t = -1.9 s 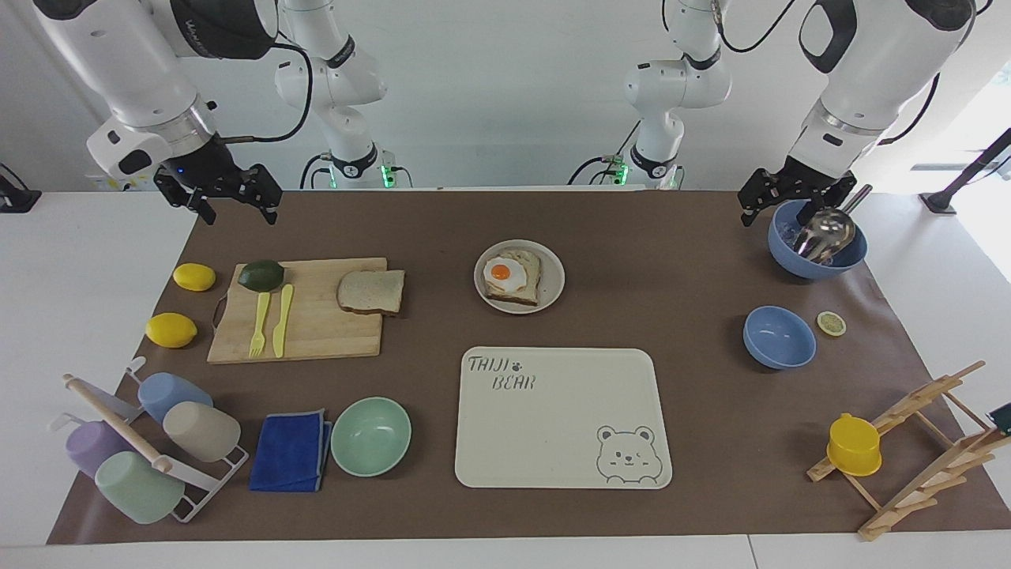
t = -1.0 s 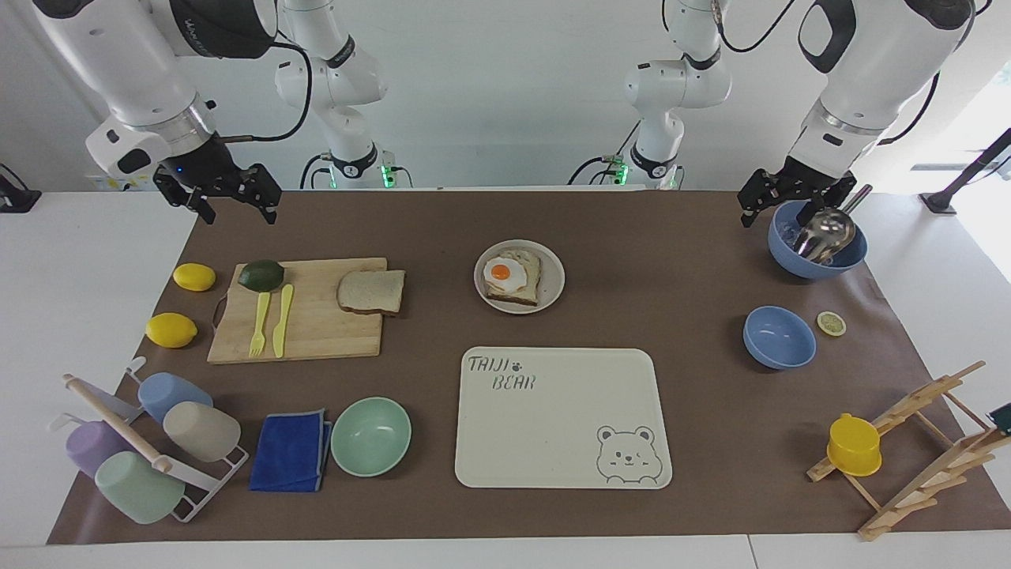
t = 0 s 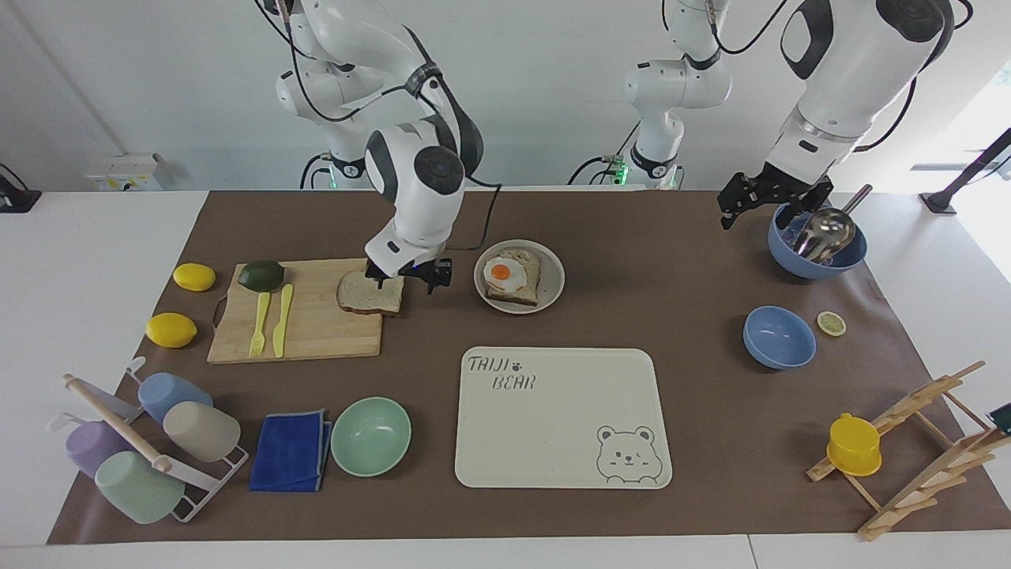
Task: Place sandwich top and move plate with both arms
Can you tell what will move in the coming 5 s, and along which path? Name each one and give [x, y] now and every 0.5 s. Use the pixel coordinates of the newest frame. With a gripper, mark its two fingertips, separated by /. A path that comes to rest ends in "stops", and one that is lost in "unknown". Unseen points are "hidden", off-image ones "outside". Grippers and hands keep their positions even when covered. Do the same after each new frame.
plain bread slice: [371, 291] [371, 291] [371, 291] [371, 289] [439, 282] [498, 274] [512, 275] stops
robot's left gripper: [728, 226]/[779, 225] [704, 246]/[752, 246] [705, 244]/[753, 244] [706, 246]/[754, 246] [709, 247]/[757, 247] [710, 248]/[759, 247] [709, 249]/[758, 248] [704, 249]/[752, 250] [643, 249]/[689, 251] [574, 255]/[615, 256] [550, 260]/[580, 260]
robot's right gripper: [381, 285]/[427, 291] [380, 289]/[420, 295] [372, 291]/[403, 296] [383, 289]/[392, 291] [453, 269]/[458, 270] [514, 266]/[518, 266] [527, 263]/[538, 263] [480, 254]/[527, 257] [308, 233]/[363, 237] [249, 205]/[304, 209] [228, 208]/[286, 208]

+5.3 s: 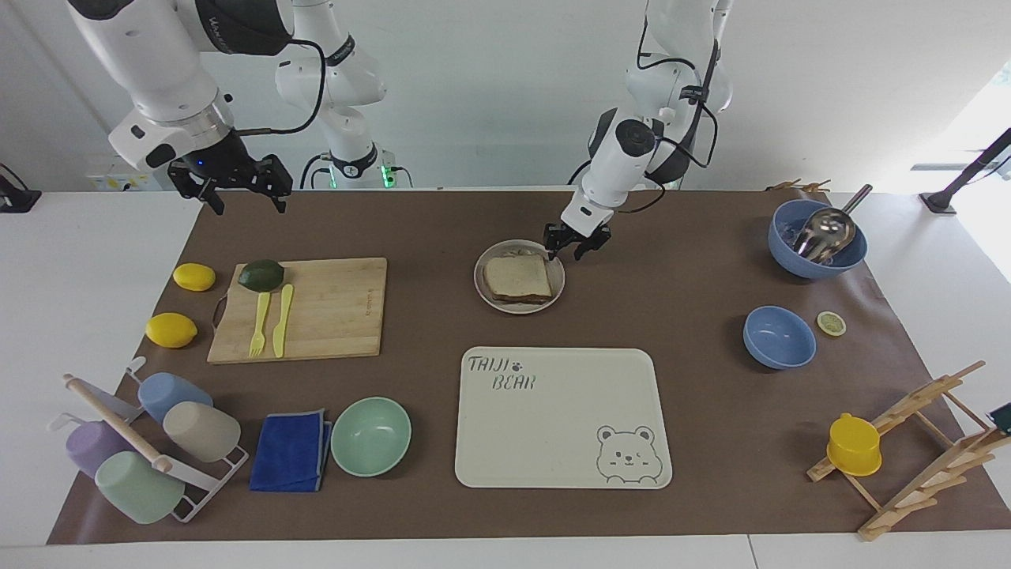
plain bread slice: [517, 277] [517, 277] [517, 277] [516, 276] [514, 275] [537, 288] [563, 366] [579, 423] stops
round beige plate: [520, 277] [520, 277] [520, 277] [519, 276] [518, 276] [541, 285] [566, 359] [581, 413] stops
bread slice with fried egg: [517, 277] [517, 277] [517, 277] [516, 276] [514, 276] [537, 285] [562, 358] [576, 410] stops
robot's left gripper: [550, 260]/[574, 260] [551, 262]/[573, 261] [544, 268]/[565, 268] [547, 270]/[560, 270] [553, 272]/[555, 272] [584, 279]/[586, 280] [615, 349]/[617, 349] [629, 400]/[631, 400] [625, 403]/[642, 400] [694, 357]/[735, 351] [743, 272]/[791, 265]

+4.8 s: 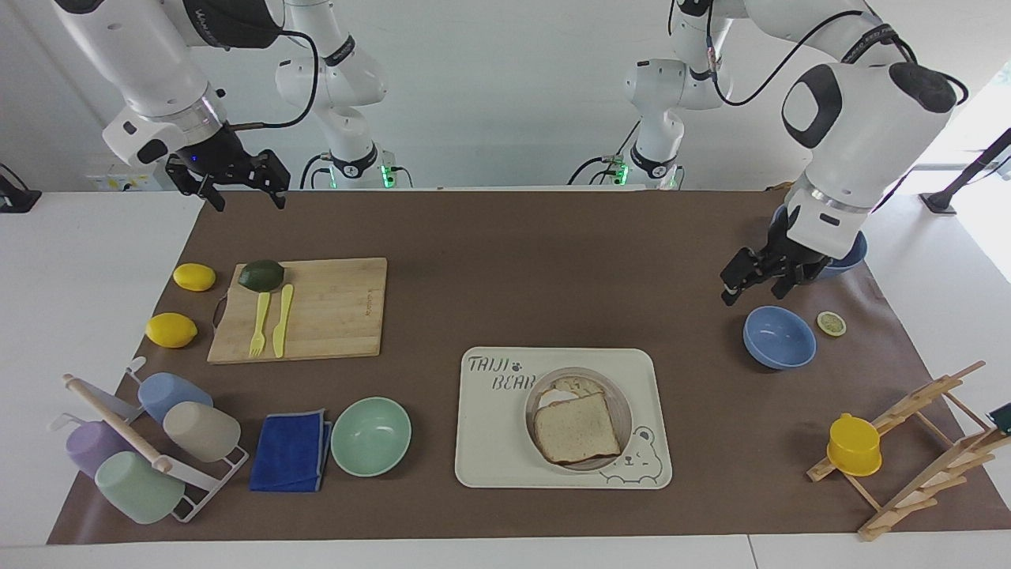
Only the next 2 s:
robot's left gripper: [731, 301]/[777, 295] [739, 228]/[789, 224] [739, 226]/[788, 224] [751, 224]/[802, 220] [750, 223]/[802, 219]

